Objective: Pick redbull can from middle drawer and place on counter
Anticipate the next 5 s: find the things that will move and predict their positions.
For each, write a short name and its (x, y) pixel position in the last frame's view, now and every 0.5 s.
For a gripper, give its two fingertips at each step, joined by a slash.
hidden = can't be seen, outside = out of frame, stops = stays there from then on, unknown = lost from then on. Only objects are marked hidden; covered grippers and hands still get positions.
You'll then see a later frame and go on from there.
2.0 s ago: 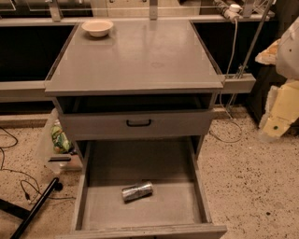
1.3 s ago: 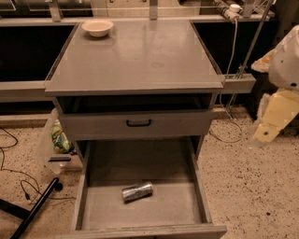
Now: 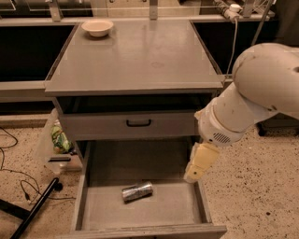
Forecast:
robot gripper with yellow fingers: (189, 180)/(196, 115) (161, 188)/(164, 129) (147, 191)/(153, 134) (142, 190)/(150, 135) (141, 190)/(148, 136) (133, 194)/(138, 144) (125, 198)/(128, 152) (125, 199)/(129, 154) (127, 199)/(131, 157) (130, 200)/(135, 161) (133, 201)/(139, 165)

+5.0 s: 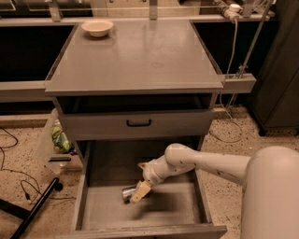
silver redbull can: (137, 191) (137, 191) (137, 191) (137, 191) (137, 190) (138, 189) (138, 189) (135, 183) (135, 181) (131, 176) (125, 161)
robot gripper with yellow fingers: (133, 201)/(139, 165) (135, 202)/(140, 167) (137, 203)/(141, 169) (133, 202)/(137, 172) (132, 197)/(135, 177) (132, 193)/(133, 180) (132, 191)/(134, 180) (129, 186)/(130, 174) (128, 184)/(129, 172) (124, 180)/(125, 166) (117, 166)/(117, 149)

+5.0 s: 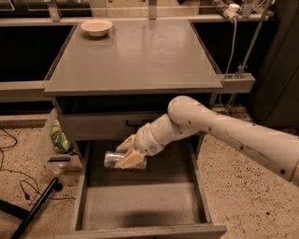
silver redbull can: (125, 161) (119, 154) (120, 138) (122, 116) (124, 96) (135, 82) (153, 69) (169, 67) (169, 60) (166, 58) (164, 67)
robot gripper with yellow fingers: (117, 166)/(117, 149) (111, 159)/(110, 142) (112, 143)/(110, 127) (114, 121)/(111, 105) (116, 101)/(114, 84) (126, 87)/(126, 69) (143, 73)/(145, 56) (159, 69)/(163, 54) (160, 63)/(163, 49) (157, 62)/(159, 48) (156, 70)/(159, 56)

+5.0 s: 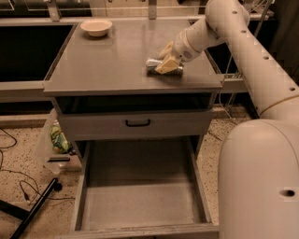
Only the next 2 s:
robot gripper with yellow fingers: (156, 70)/(159, 56) (158, 71)/(161, 57) (158, 71)/(161, 58) (157, 73)/(160, 59) (156, 77)/(158, 61)

